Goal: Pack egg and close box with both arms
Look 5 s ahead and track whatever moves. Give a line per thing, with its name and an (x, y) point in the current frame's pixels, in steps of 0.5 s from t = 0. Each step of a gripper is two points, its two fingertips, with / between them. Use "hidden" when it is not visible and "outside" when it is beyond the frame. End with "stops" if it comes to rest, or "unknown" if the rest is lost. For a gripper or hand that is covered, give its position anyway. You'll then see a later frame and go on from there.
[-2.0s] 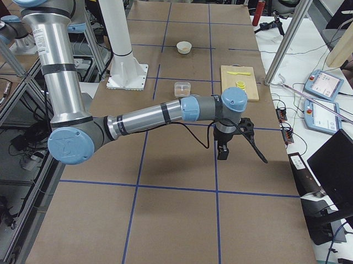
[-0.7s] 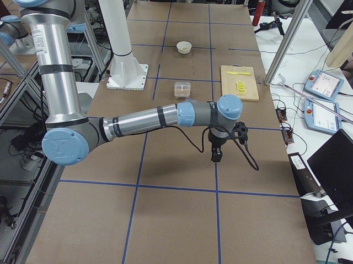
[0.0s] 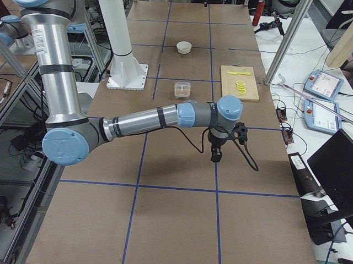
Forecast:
brown egg: (184, 48) (184, 48) (184, 48) (184, 48) (184, 48) (184, 48) (184, 48) (184, 48) (185, 48) (188, 49) (192, 49)
robot's left gripper: (207, 7)/(205, 10) (201, 18)/(199, 21) (191, 33)/(191, 36) (186, 41)/(186, 44) (183, 45)/(184, 48) (184, 47)/(184, 50) (184, 48)/(184, 51) (183, 49)/(184, 52) (183, 50)/(183, 53) (184, 47)/(184, 49) (188, 44)/(188, 46)

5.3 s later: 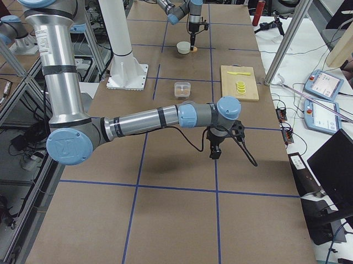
brown egg: (194, 50) (190, 62) (185, 75) (182, 82) (181, 84) (180, 86) (180, 86) (180, 86) hidden hidden hidden
robot's left gripper: (191, 51)/(191, 52) (186, 67)/(185, 69) (181, 80)/(179, 81) (180, 83)/(179, 84) (179, 83)/(178, 85) (180, 82)/(177, 85) (183, 78)/(180, 82) (194, 61)/(192, 64) (204, 44)/(201, 46) (205, 38)/(203, 40) (205, 37)/(203, 39)
robot's right gripper: (208, 140)/(212, 157) (207, 137)/(210, 154) (206, 137)/(210, 153) (206, 136)/(210, 153) (206, 136)/(210, 153) (206, 137)/(210, 153) (205, 132)/(209, 149) (204, 117)/(206, 132) (193, 104)/(193, 110) (188, 97)/(188, 97) (185, 81)/(185, 81)

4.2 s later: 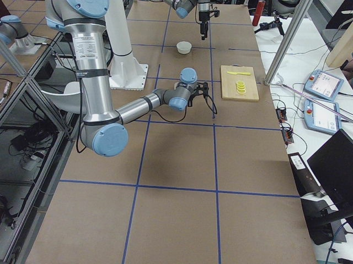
robot's left gripper: (205, 40)/(203, 42) (205, 37)/(203, 40) (206, 36)/(204, 38) (212, 25)/(208, 28) (218, 8)/(213, 13) outside outside outside outside/(202, 1) stops
robot's right gripper: (190, 102)/(190, 104) (186, 91)/(186, 91) (189, 81)/(189, 81) (206, 104)/(206, 104) (219, 136)/(219, 147) (216, 152)/(219, 170) (215, 155)/(218, 173) (212, 152)/(215, 169) (210, 154)/(212, 171) (210, 154)/(213, 171) (212, 152)/(215, 170)

